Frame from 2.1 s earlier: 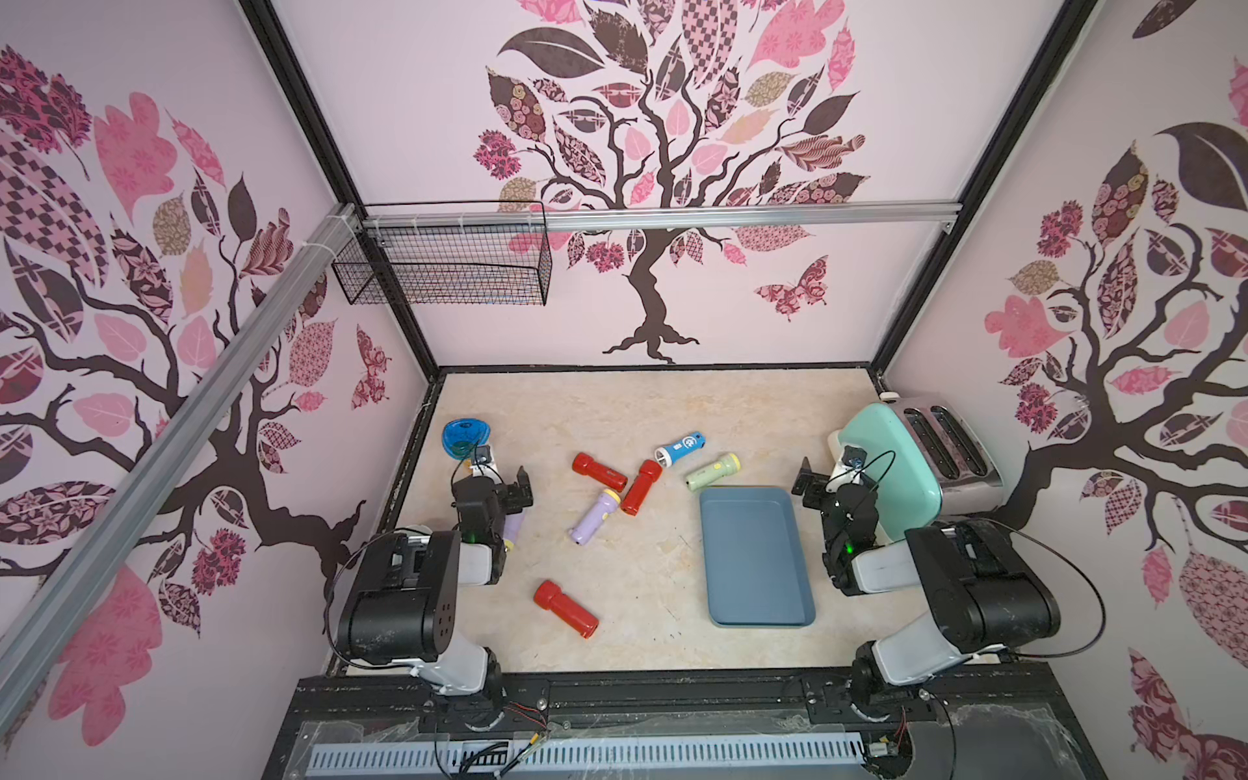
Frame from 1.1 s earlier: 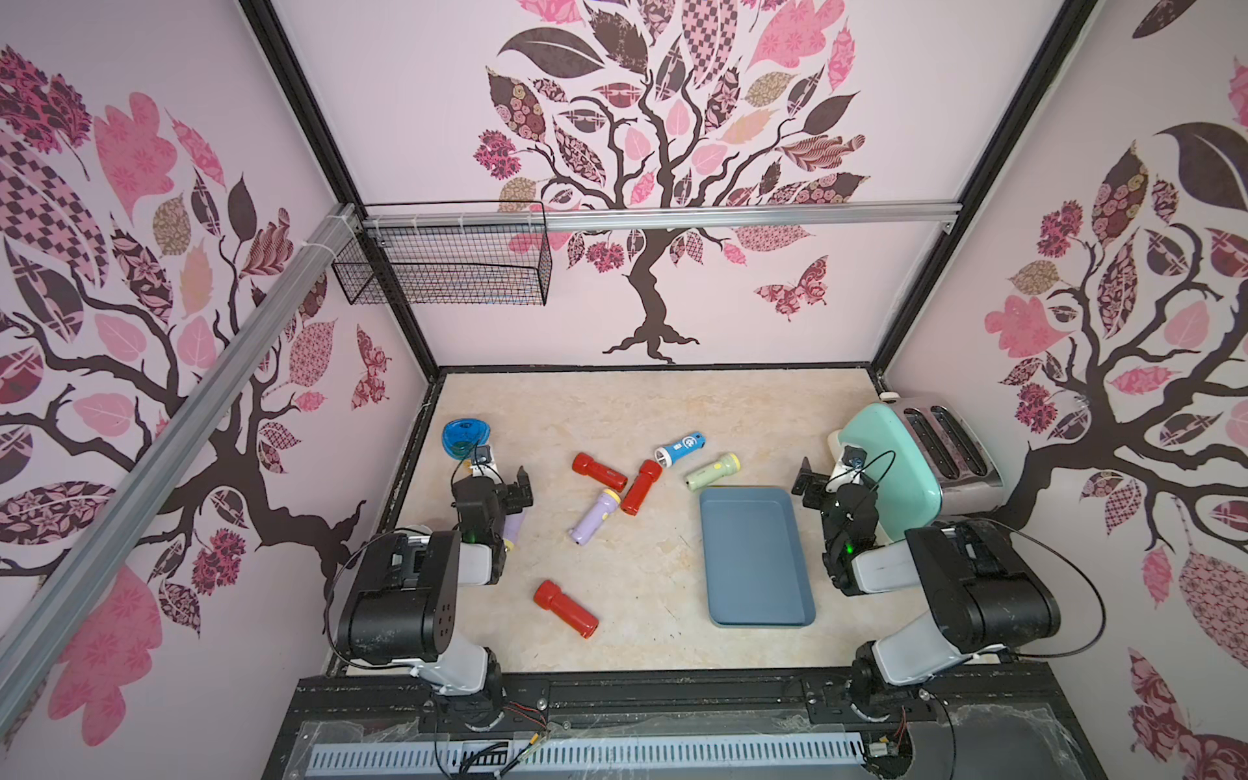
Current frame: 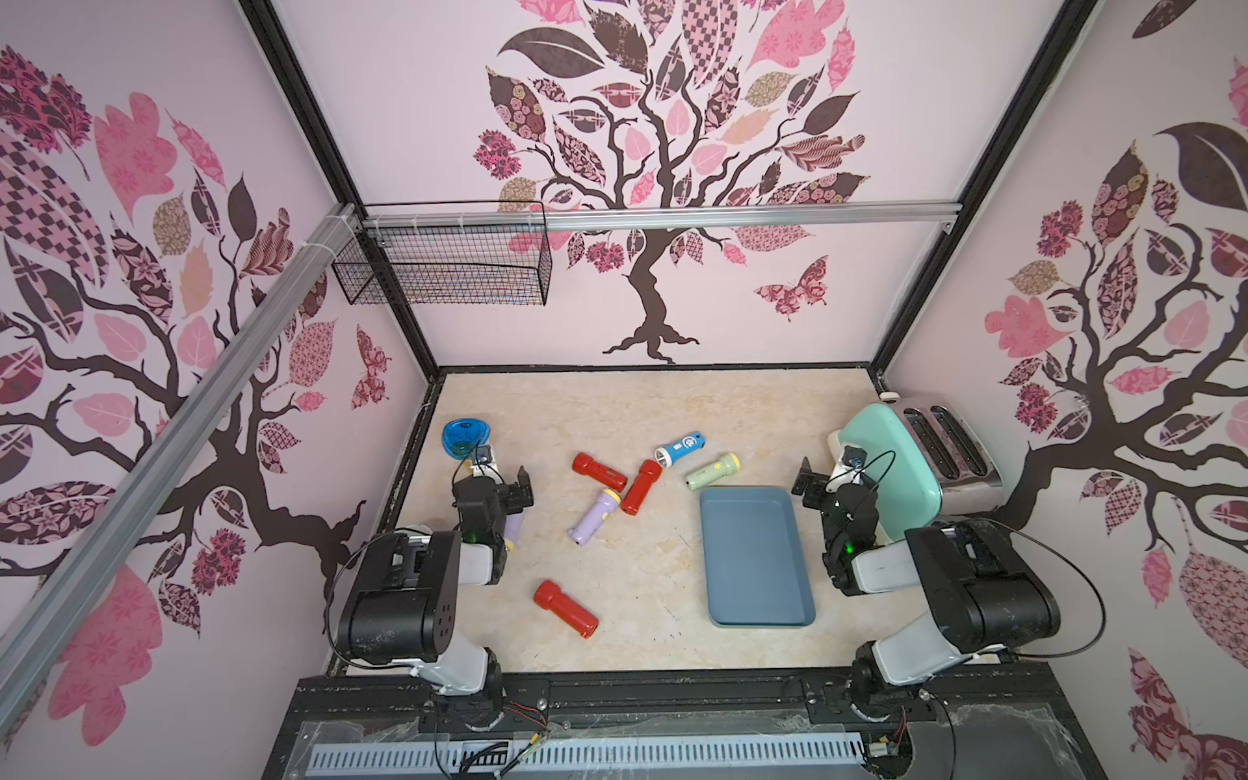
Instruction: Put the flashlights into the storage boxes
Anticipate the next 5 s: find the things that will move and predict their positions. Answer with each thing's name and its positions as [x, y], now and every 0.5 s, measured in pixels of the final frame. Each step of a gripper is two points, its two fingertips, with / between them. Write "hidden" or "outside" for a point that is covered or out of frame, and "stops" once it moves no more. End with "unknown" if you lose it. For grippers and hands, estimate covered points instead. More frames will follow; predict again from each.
light green flashlight: [714, 470] [714, 470] [714, 470] [714, 470] [714, 470] [714, 470] [714, 470] [712, 468] [712, 466] [714, 455] [730, 443]
robot's left gripper: [477, 475]/[522, 469] [476, 475]/[521, 469] [476, 475]/[521, 469] [487, 472]/[531, 470] [563, 441]/[609, 449] [538, 484]/[584, 480] [513, 488]/[560, 475] [511, 490]/[557, 475] [508, 493]/[552, 475] [504, 496]/[548, 475] [501, 501]/[544, 479]
robot's right gripper: [805, 459]/[853, 469] [805, 459]/[853, 469] [805, 459]/[853, 469] [807, 459]/[855, 469] [835, 413]/[873, 446] [724, 436]/[748, 452] [714, 461]/[733, 477] [708, 458]/[726, 474] [708, 451]/[725, 463] [709, 445]/[727, 455] [724, 411]/[743, 420]

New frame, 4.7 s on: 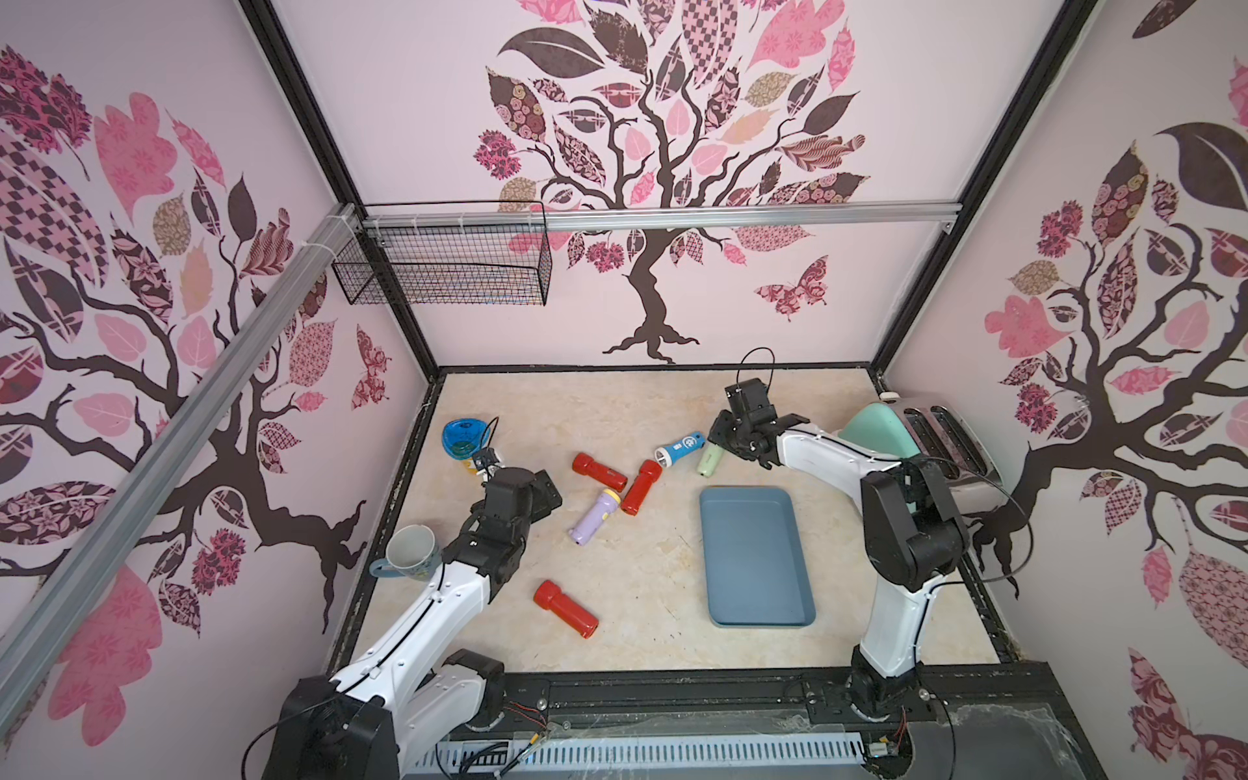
light green flashlight: [716, 450] [734, 460] [741, 519] [725, 534] [714, 536] [713, 530] [711, 512] [708, 491] stops
red flashlight: [642, 487] [642, 487] [642, 487] [642, 487] [642, 487] [642, 487] [642, 488] [644, 489] [646, 489] [650, 488] [681, 483]
blue storage tray: [755, 556] [755, 556] [755, 556] [755, 556] [755, 556] [754, 547] [751, 523] [747, 501] stops
robot's left gripper: [502, 497]/[546, 476] [502, 501]/[543, 479] [514, 506]/[549, 489] [560, 511]/[595, 504] [600, 495]/[633, 493] [625, 487]/[655, 489] [633, 481]/[662, 486] [637, 483]/[661, 487] [641, 487]/[660, 490] [645, 478]/[659, 479] [672, 486]/[686, 484]
robot's right gripper: [711, 429]/[729, 439] [733, 434]/[752, 441] [730, 499]/[750, 503] [714, 513]/[732, 517] [716, 513]/[740, 517] [735, 502]/[756, 512] [732, 463]/[751, 476] [727, 443]/[751, 457] [763, 462]/[789, 478] stops

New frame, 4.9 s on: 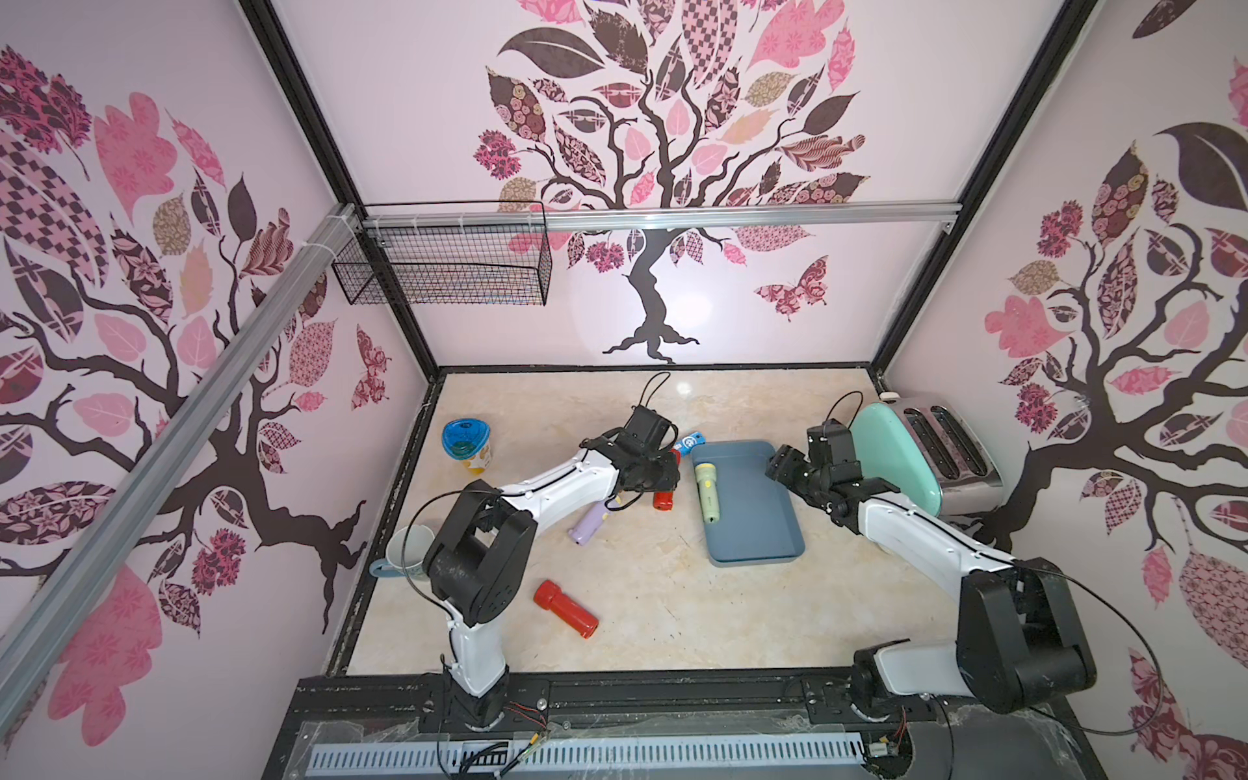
red flashlight: [665, 482] [732, 487] [723, 472] [721, 486] [731, 486] [742, 487] [745, 487] [745, 486] [743, 482] [745, 476] [748, 490]
robot's left gripper: [662, 478]/[676, 477] [730, 484]/[744, 482] [716, 471]/[727, 467] [720, 485]/[731, 484] [732, 481]/[742, 480] [745, 484]/[755, 483] [746, 486]/[757, 484] [719, 474]/[745, 466] [712, 473]/[735, 465] [713, 477]/[737, 468] [703, 496]/[728, 494]
robot's right gripper: [769, 459]/[795, 476] [779, 466]/[803, 486] [769, 460]/[791, 483] [749, 445]/[763, 472] [744, 442]/[753, 471] [734, 451]/[743, 475] [736, 452]/[742, 468] [736, 450]/[742, 463] [738, 447]/[743, 457] [740, 441]/[746, 453] [751, 465]/[766, 476]

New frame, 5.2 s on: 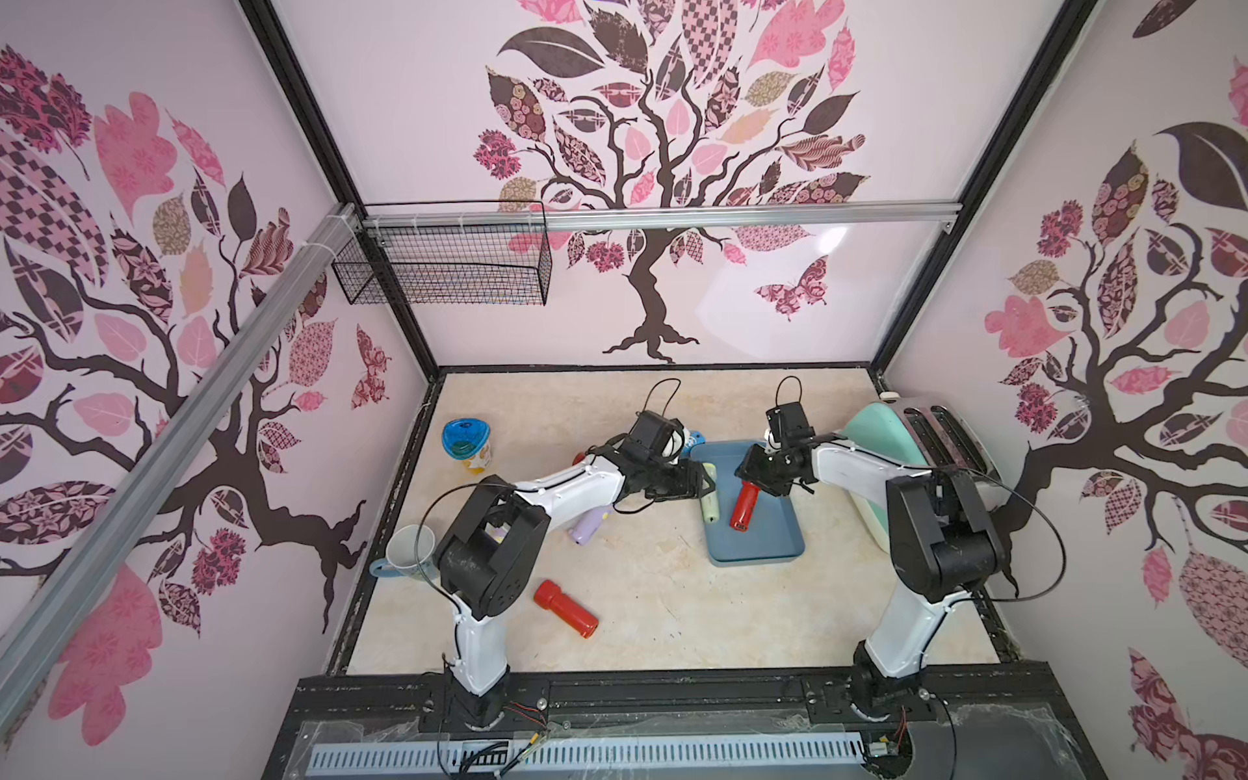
red flashlight: [749, 497] [729, 501] [729, 501] [729, 499] [723, 485] stops
blue flashlight: [679, 448] [679, 448] [679, 448] [679, 448] [679, 448] [679, 448] [679, 449] [681, 450] [681, 450] [675, 442] [671, 424]
robot's left gripper: [688, 490]/[713, 487] [674, 488]/[697, 485] [670, 493]/[691, 490] [657, 496]/[679, 494] [625, 489]/[647, 484] [641, 464]/[664, 463] [650, 440]/[670, 447] [650, 439]/[669, 449] [653, 451]/[675, 461] [649, 459]/[666, 463] [672, 443]/[690, 436]
robot's right gripper: [736, 473]/[754, 483] [734, 469]/[756, 480] [726, 499]/[749, 511] [722, 490]/[739, 497] [717, 474]/[730, 478] [707, 469]/[728, 472] [736, 457]/[758, 465] [739, 457]/[760, 466] [741, 455]/[762, 464] [742, 452]/[762, 462] [779, 461]/[796, 478]

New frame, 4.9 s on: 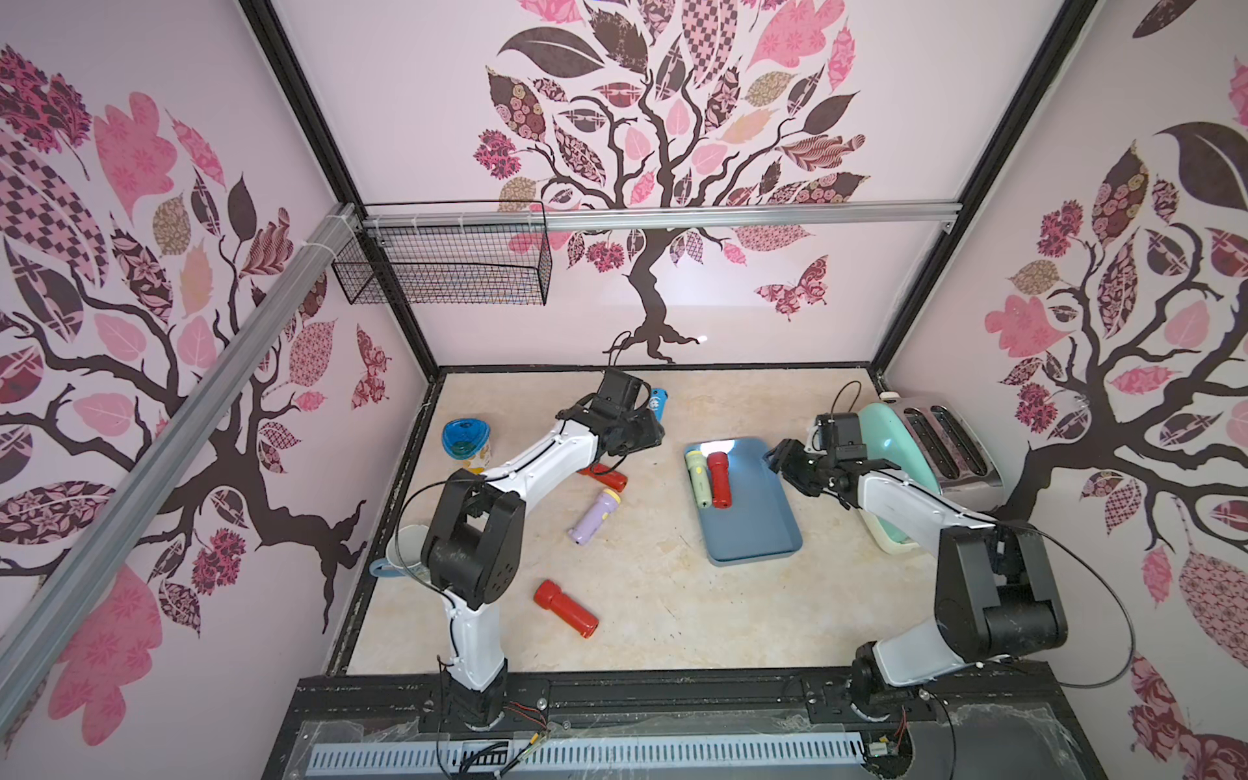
blue flashlight: [655, 415] [735, 458] [745, 463] [757, 468] stops
robot's left gripper: [644, 439]/[662, 434] [724, 481]/[742, 473] [737, 481]/[754, 473] [731, 484]/[761, 471] [673, 454]/[701, 441] [532, 507]/[559, 487] [514, 533]/[562, 517] [507, 538]/[556, 526] stops
robot's right gripper: [764, 457]/[783, 472] [795, 458]/[812, 477] [798, 459]/[814, 478] [794, 459]/[810, 479] [754, 482]/[771, 496] [661, 475]/[683, 479] [608, 468]/[635, 467] [583, 475]/[609, 467] [601, 463]/[618, 460] [697, 425]/[715, 427] [678, 458]/[699, 458]

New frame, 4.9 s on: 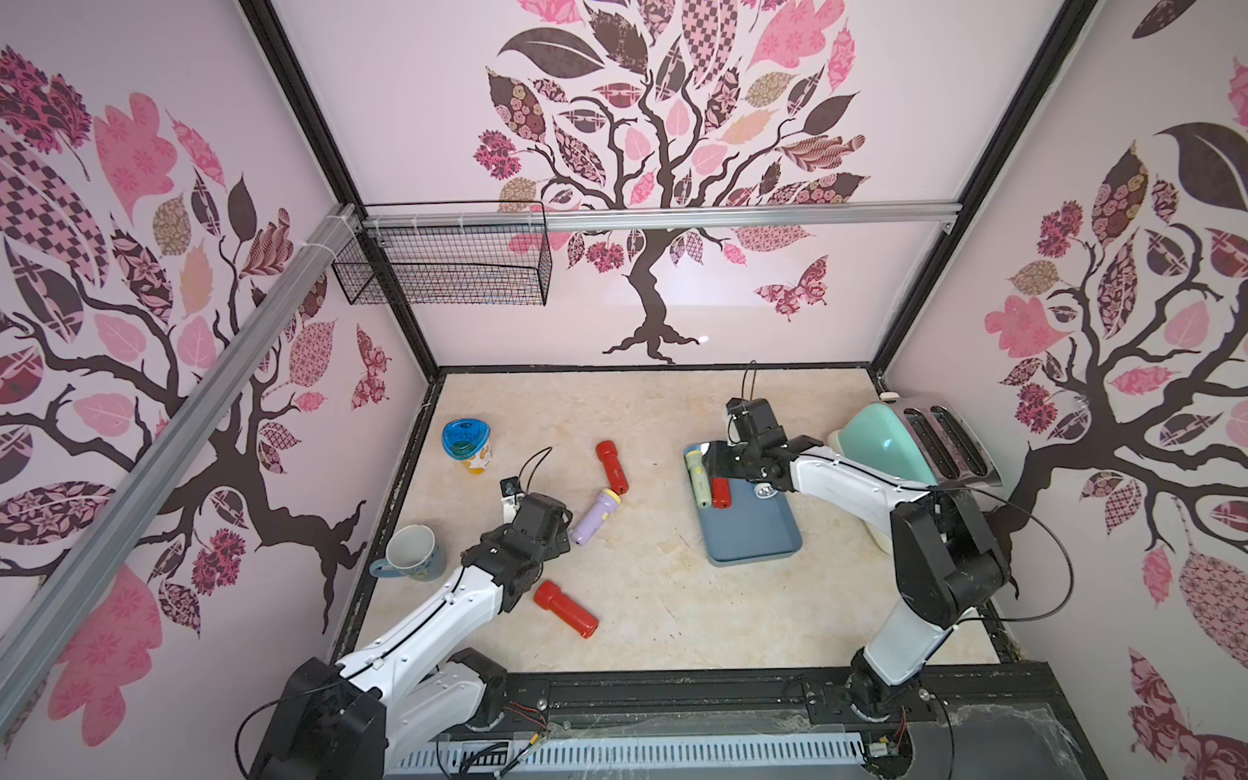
red flashlight: [612, 466] [612, 466] [614, 466] [632, 450] [723, 445] [737, 472] stops
purple flashlight: [595, 515] [595, 515] [595, 515] [595, 515] [595, 515] [595, 515] [595, 515] [597, 517] [603, 519] [708, 505] [755, 512]
robot's left gripper: [505, 538]/[553, 526] [504, 535]/[552, 521] [502, 535]/[551, 520] [497, 534]/[546, 518] [503, 536]/[552, 522] [503, 537]/[550, 520] [560, 517]/[594, 511] [583, 517]/[611, 516] [599, 518]/[614, 515] [703, 502]/[719, 498] [750, 509]/[765, 503]
robot's right gripper: [700, 460]/[720, 462] [616, 469]/[640, 466] [605, 468]/[623, 465] [624, 453]/[640, 450] [716, 465]/[732, 465] [728, 470]/[745, 470] [730, 469]/[749, 470] [733, 473]/[754, 477] [761, 496]/[786, 503] [799, 491]/[822, 507] [816, 491]/[840, 509]

